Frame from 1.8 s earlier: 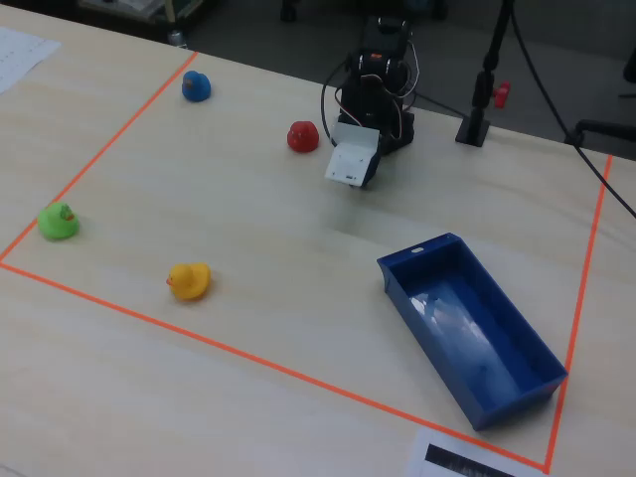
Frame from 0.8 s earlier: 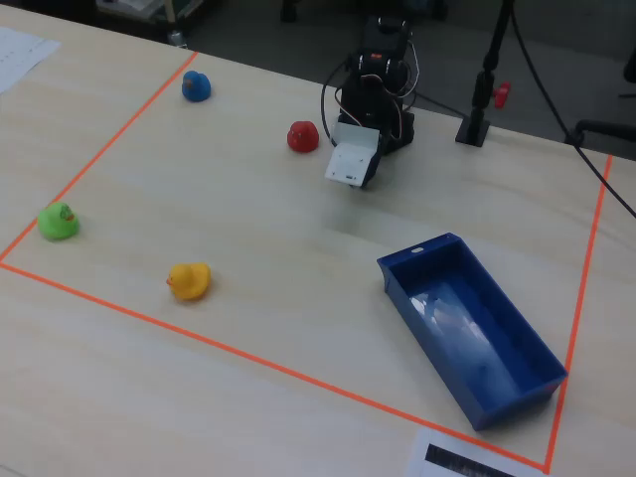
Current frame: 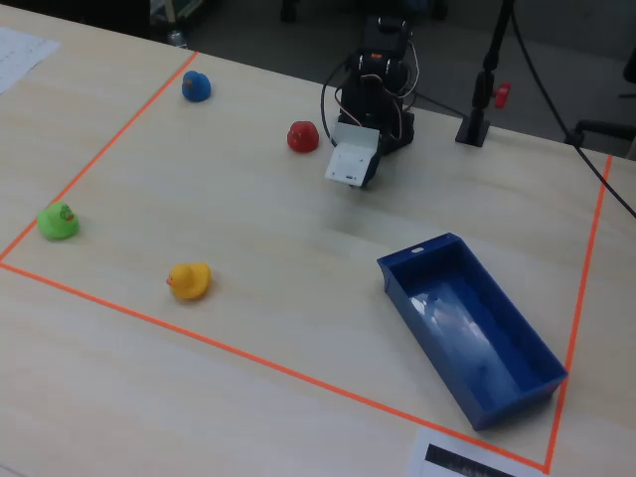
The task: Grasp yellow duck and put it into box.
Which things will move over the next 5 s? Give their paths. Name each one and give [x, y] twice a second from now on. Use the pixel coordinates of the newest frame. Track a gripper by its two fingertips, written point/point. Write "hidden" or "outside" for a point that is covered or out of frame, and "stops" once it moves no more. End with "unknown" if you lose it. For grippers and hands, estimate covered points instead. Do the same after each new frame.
yellow rubber duck: [189, 281] [189, 281] [189, 281] [189, 281] [189, 281] [189, 281] [189, 281] [189, 281] [185, 279] [200, 269] [289, 229]
gripper: [354, 188]/[356, 188] [354, 188]/[356, 188] [353, 187]/[353, 187] [324, 195]/[324, 196] [269, 208]/[269, 208] [216, 228]/[219, 230] [182, 254]/[194, 264] [164, 263]/[177, 278] [169, 277]/[183, 293] [168, 274]/[172, 279] [229, 236]/[234, 240]

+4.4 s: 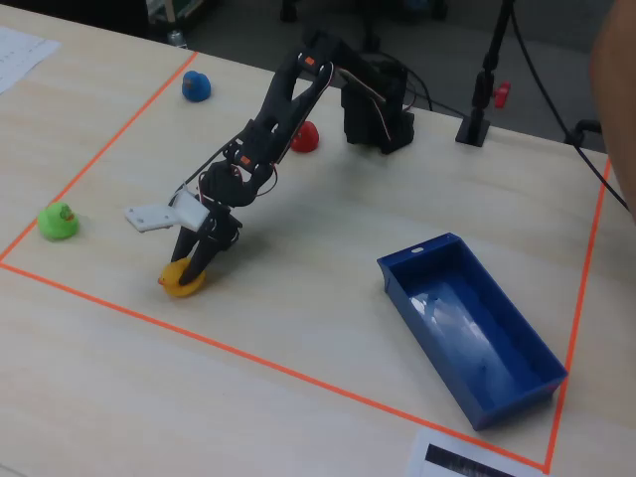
yellow rubber duck: [182, 277] [271, 237] [361, 197] [468, 213] [453, 279] [434, 303] [427, 310] stops
gripper: [169, 277]/[173, 282] [197, 242]/[202, 247] [345, 207]/[354, 208] [473, 219]/[485, 217] [434, 293]/[443, 294] [421, 310]/[441, 311] [409, 306]/[438, 308] [392, 234]/[401, 234] [350, 188]/[350, 188] stops

